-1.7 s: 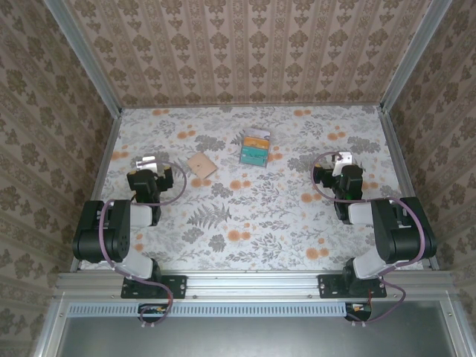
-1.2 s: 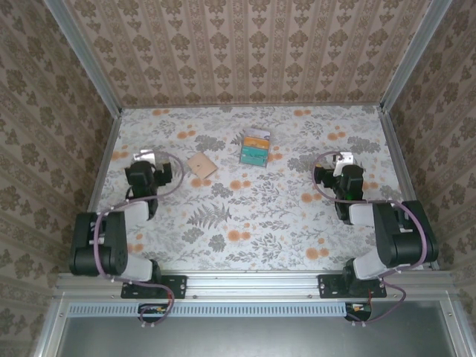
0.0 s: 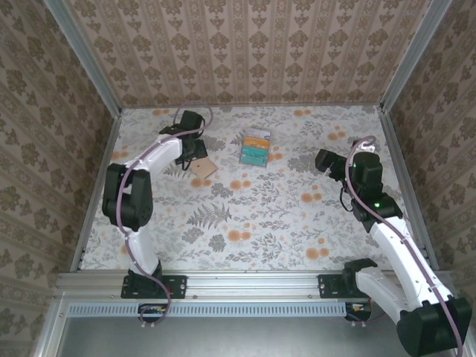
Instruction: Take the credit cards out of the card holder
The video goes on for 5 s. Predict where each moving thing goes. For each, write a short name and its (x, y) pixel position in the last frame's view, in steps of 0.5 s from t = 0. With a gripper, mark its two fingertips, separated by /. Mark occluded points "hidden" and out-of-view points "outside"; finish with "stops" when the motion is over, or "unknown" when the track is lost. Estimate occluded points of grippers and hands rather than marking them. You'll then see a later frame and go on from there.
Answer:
beige card holder: (202, 165) (202, 165) (205, 165) (208, 166) (213, 175) (218, 199) (222, 212) stops
robot's left gripper: (183, 158)/(198, 154) (191, 164)/(202, 161) (192, 167)/(201, 165) (199, 168)/(199, 168) (225, 172)/(225, 172) (223, 197)/(223, 197) (217, 195)/(217, 195) (215, 195)/(215, 195) (196, 209)/(196, 209) stops
robot's right gripper: (323, 152)/(348, 161) (324, 155)/(349, 164) (321, 156)/(347, 164) (315, 158)/(340, 166) (300, 163)/(325, 168) (274, 164)/(299, 166) (238, 184)/(258, 186) (235, 196)/(246, 199) (238, 211)/(245, 212) (237, 213)/(243, 214) (237, 213)/(238, 214)

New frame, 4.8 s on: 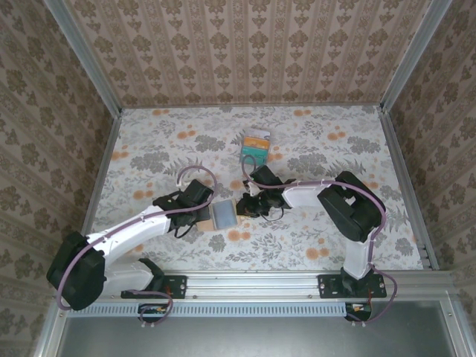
beige card holder: (219, 216) (224, 211) (235, 210) stops
robot's left gripper: (198, 210)/(198, 210) (204, 209)/(204, 209) (203, 201)/(219, 198) (214, 199)/(222, 197) (219, 209)/(228, 206) (218, 211)/(227, 209) (225, 208)/(236, 205) (228, 209)/(243, 205) (220, 203)/(242, 200) (222, 205)/(230, 204) (217, 212)/(222, 211)
robot's right gripper: (236, 214)/(238, 214) (241, 205)/(241, 205) (248, 206)/(249, 206) (249, 204)/(250, 204) (255, 210)/(255, 210) (255, 210)/(255, 210) (256, 209)/(257, 210) (257, 209)/(258, 209) (257, 209)/(258, 209) (255, 200)/(263, 202) (239, 200)/(243, 201)

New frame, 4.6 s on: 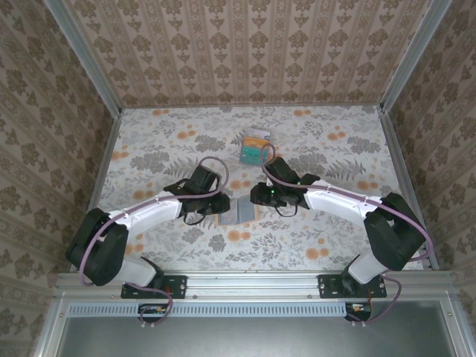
white credit card: (229, 212) (229, 212) (230, 212) (231, 211) (233, 211) (235, 210) (240, 206) (250, 195) (260, 184) (266, 177) hidden
robot's left gripper: (221, 207)/(227, 206) (217, 213)/(222, 212) (218, 213)/(221, 213) (218, 213)/(221, 213) (219, 213)/(219, 213) (219, 213)/(219, 213) (219, 213)/(219, 213) (219, 213)/(219, 213) (217, 214)/(218, 214) (208, 199)/(223, 197) (189, 195)/(213, 191)
robot's right gripper: (253, 198)/(261, 199) (237, 203)/(241, 203) (236, 209)/(239, 210) (236, 211)/(239, 212) (239, 211)/(239, 211) (241, 209)/(245, 210) (241, 209)/(241, 210) (250, 209)/(250, 209) (259, 198)/(259, 199) (263, 167)/(263, 167) (255, 137)/(255, 137)

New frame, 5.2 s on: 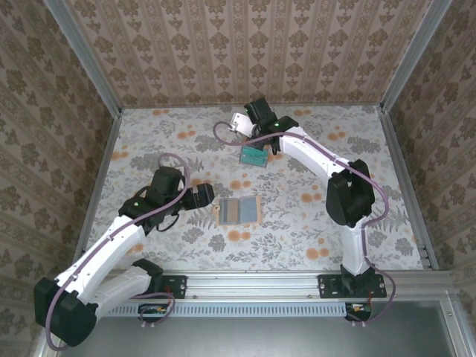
robot's left gripper: (185, 197)/(209, 192) (181, 199)/(206, 193) (180, 200)/(204, 193) (177, 202)/(202, 195) (177, 203)/(201, 197) (178, 204)/(202, 198) (191, 203)/(213, 198) (212, 209)/(225, 206) (218, 214)/(229, 212) stops
robot's right gripper: (254, 133)/(254, 132) (259, 130)/(259, 130) (259, 136)/(259, 136) (259, 137)/(261, 132) (265, 131)/(270, 123) (264, 128)/(271, 120) (267, 132)/(278, 128) (263, 192)/(272, 192) (258, 207)/(264, 207) (258, 210)/(262, 210) (259, 210)/(261, 211)

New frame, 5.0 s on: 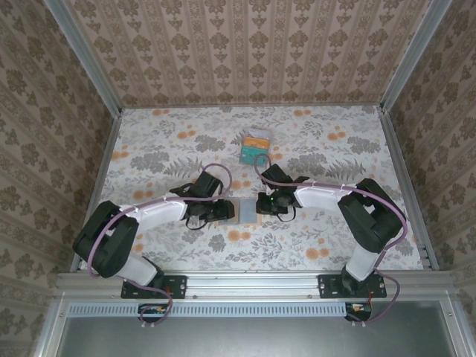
gold credit card with black stripe: (231, 211) (231, 211) (231, 211) (231, 211) (231, 211) (231, 211) (232, 210) (235, 210) (236, 210) (234, 210) (245, 209)
robot's left gripper: (221, 216)/(231, 214) (224, 214)/(239, 212) (224, 213)/(245, 210) (219, 206)/(231, 204) (220, 213)/(225, 212) (221, 213)/(225, 212) (221, 213)/(224, 213) stops
robot's right gripper: (259, 210)/(261, 211) (259, 211)/(261, 211) (258, 211)/(262, 211) (254, 202)/(260, 203) (239, 208)/(244, 209) (236, 210)/(241, 211) (238, 211)/(238, 211) (244, 209)/(244, 209) (239, 207)/(243, 209) (240, 208)/(241, 208) (252, 206)/(252, 207)

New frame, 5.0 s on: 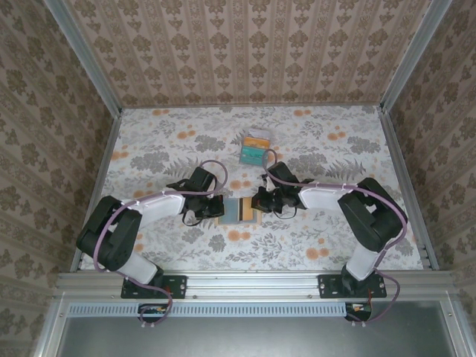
gold credit card with black stripe: (245, 209) (254, 200) (261, 191) (262, 176) (263, 162) (260, 148) hidden hidden hidden hidden (255, 144)
robot's left gripper: (221, 213)/(221, 213) (219, 211)/(219, 211) (212, 193)/(229, 190) (199, 184)/(224, 178) (193, 180)/(219, 174) (191, 183)/(217, 178) (186, 185)/(212, 181) (179, 189)/(206, 184) (176, 189)/(202, 183) (175, 189)/(202, 183) (180, 190)/(205, 184)
robot's right gripper: (252, 206)/(252, 206) (261, 200)/(262, 200) (264, 186)/(265, 186) (269, 179)/(270, 179) (271, 162)/(271, 161) (264, 144)/(265, 143) (261, 141)/(262, 140) (256, 139)/(256, 138) (257, 143)/(257, 142) (260, 139)/(261, 135) (262, 131)/(265, 128)

